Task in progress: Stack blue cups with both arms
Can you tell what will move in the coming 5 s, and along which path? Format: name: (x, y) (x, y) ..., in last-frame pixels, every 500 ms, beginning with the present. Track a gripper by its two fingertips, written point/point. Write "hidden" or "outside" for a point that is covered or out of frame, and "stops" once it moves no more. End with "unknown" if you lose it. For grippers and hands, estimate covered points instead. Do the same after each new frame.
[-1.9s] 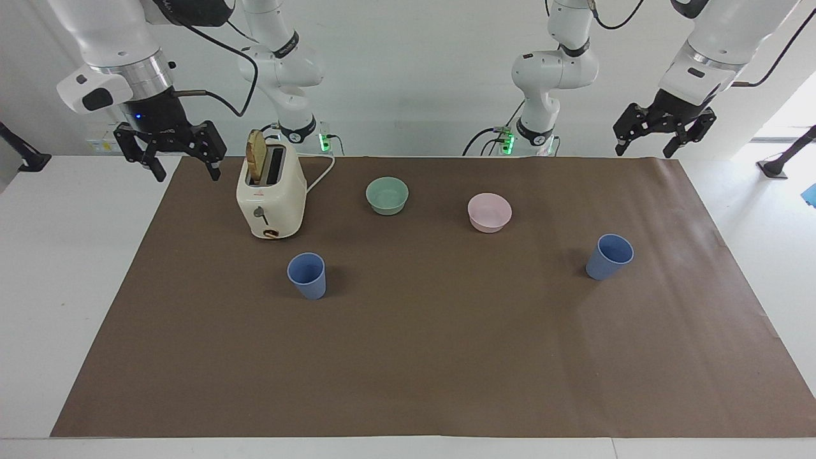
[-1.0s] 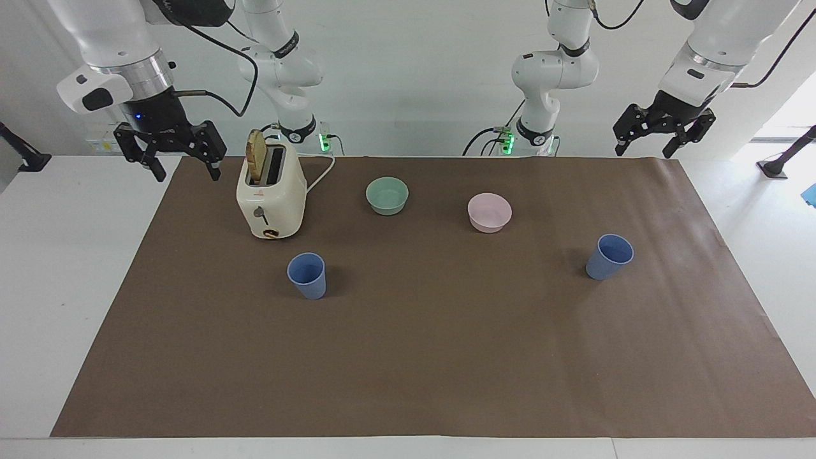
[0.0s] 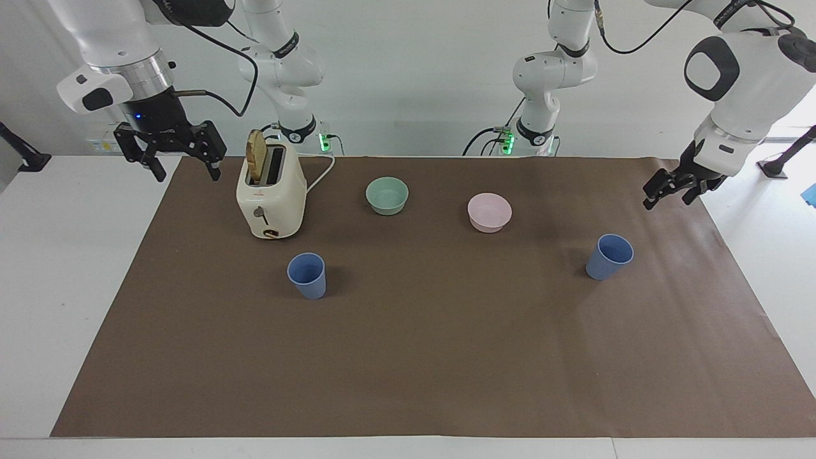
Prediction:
blue cup: (609, 256) (609, 256) (609, 256) (613, 252) (608, 243) (549, 231) (469, 244) (446, 261) stops
robot's left gripper: (651, 206)/(687, 201) (626, 236)/(657, 227) (614, 249)/(642, 240) (618, 249)/(628, 247) (634, 234)/(636, 233) (559, 219)/(560, 218) (476, 241)/(478, 240) (460, 255)/(461, 255) (459, 258)/(460, 258) (451, 261)/(473, 254) (484, 255)/(517, 245)
robot's right gripper: (164, 178)/(215, 178) (164, 178)/(215, 178) (164, 178)/(215, 178) (164, 178)/(215, 178) (164, 178)/(215, 178) (164, 178)/(215, 178) (164, 178)/(215, 178) (164, 178)/(215, 178) (163, 178)/(214, 178) (165, 178)/(216, 177) (200, 207)/(248, 204)

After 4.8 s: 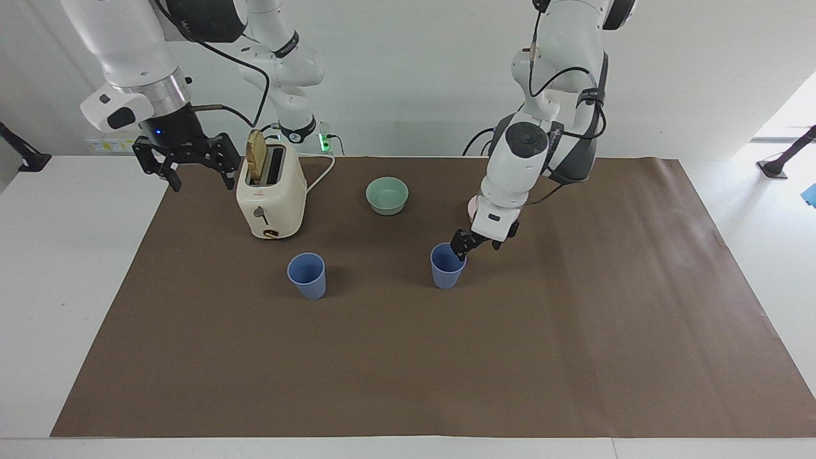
blue cup: (307, 275) (307, 275) (307, 275) (307, 275) (308, 276) (313, 273) (331, 256) (391, 239) (433, 231) (446, 237) (448, 239)
robot's left gripper: (463, 260)/(495, 249) (521, 240)/(556, 232) (567, 212)/(606, 209) (598, 184)/(641, 187) (613, 168)/(658, 170) (623, 158)/(668, 159) stops
robot's right gripper: (181, 189)/(230, 187) (230, 231)/(274, 226) (260, 268)/(300, 262) (268, 280)/(305, 274) (287, 280)/(303, 278) (297, 281)/(298, 281) (308, 259)/(310, 259) (374, 239)/(375, 239) (419, 233)/(421, 233) (426, 238)/(428, 238) (431, 240)/(432, 240)

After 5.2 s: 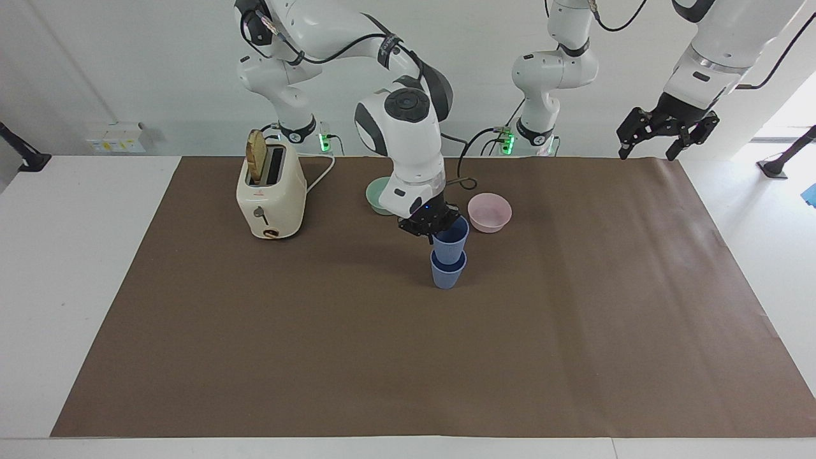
blue cup: (449, 240) (451, 245) (448, 255) stops
robot's right gripper: (432, 242)/(433, 241) (434, 247)/(435, 247) (431, 255)/(432, 255) (425, 259)/(437, 257) (425, 258)/(440, 256) (400, 246)/(440, 240) (335, 240)/(379, 237) (256, 215)/(304, 212) (218, 206)/(267, 204) (203, 188)/(252, 186) (190, 178)/(240, 177)

